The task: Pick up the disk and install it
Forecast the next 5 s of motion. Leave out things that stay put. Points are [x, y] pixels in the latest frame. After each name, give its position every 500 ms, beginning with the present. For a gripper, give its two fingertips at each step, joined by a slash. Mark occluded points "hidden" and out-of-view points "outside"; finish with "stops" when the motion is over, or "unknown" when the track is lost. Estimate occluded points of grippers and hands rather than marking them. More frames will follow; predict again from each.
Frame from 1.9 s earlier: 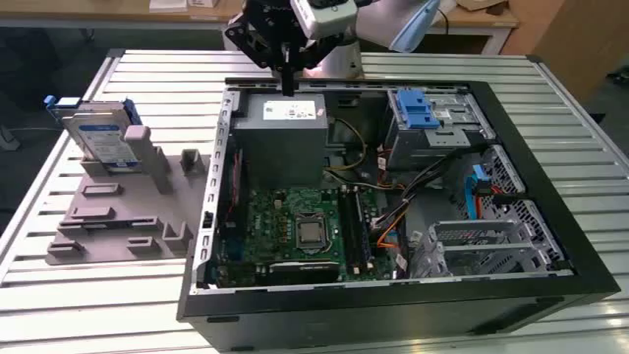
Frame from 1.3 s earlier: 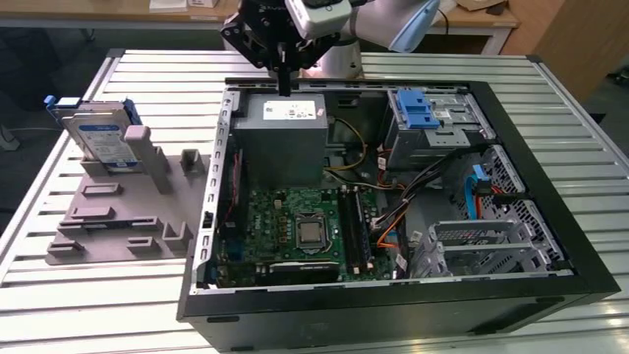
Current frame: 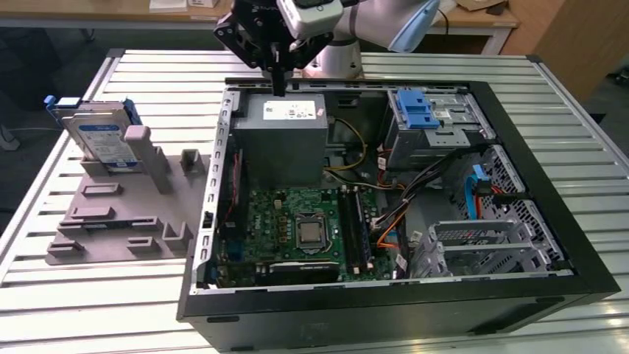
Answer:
gripper: [282, 93]/[282, 93] [279, 93]/[278, 93] [278, 93]/[277, 93] [277, 93]/[277, 93] [276, 94]/[275, 94] [273, 94]/[273, 94] stops

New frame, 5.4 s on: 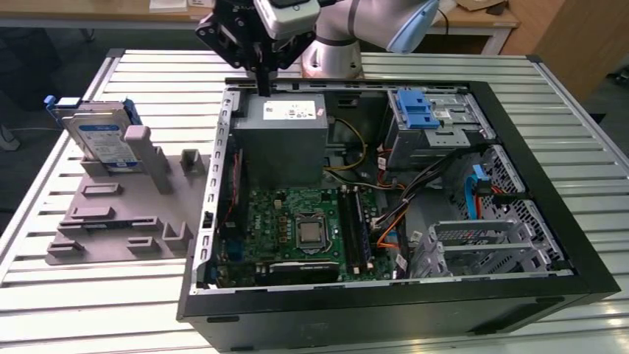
gripper: [268, 94]/[267, 94] [263, 94]/[262, 94] [257, 94]/[257, 94] [257, 94]/[256, 94] [256, 94]/[255, 94] [255, 94]/[255, 94] [254, 94]/[253, 94] [249, 94]/[249, 94] stops

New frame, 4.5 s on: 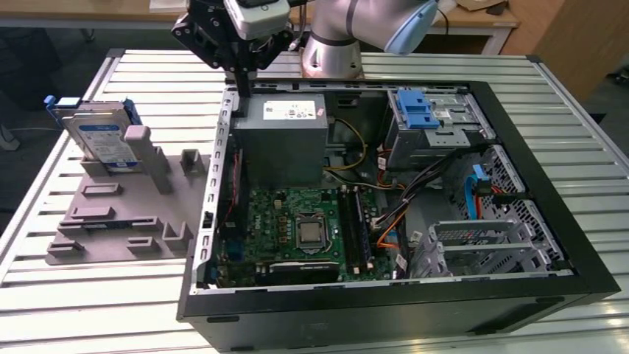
gripper: [249, 94]/[248, 94] [249, 94]/[248, 94] [238, 94]/[238, 94] [235, 94]/[235, 94] [235, 94]/[235, 94] [230, 93]/[229, 93] [218, 89]/[217, 89] [209, 84]/[208, 84] [204, 80]/[203, 80] stops

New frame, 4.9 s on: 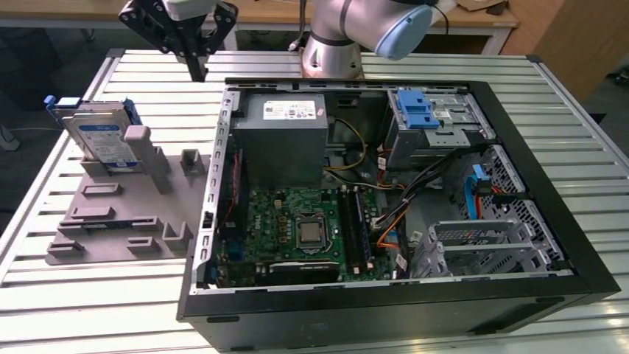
gripper: [203, 79]/[203, 79] [199, 79]/[198, 79] [193, 79]/[192, 79] [189, 77]/[189, 77] [182, 76]/[182, 76] [180, 76]/[180, 76] [180, 76]/[180, 76] [176, 76]/[176, 76] [170, 74]/[169, 74] [154, 73]/[154, 73] [138, 73]/[138, 73]

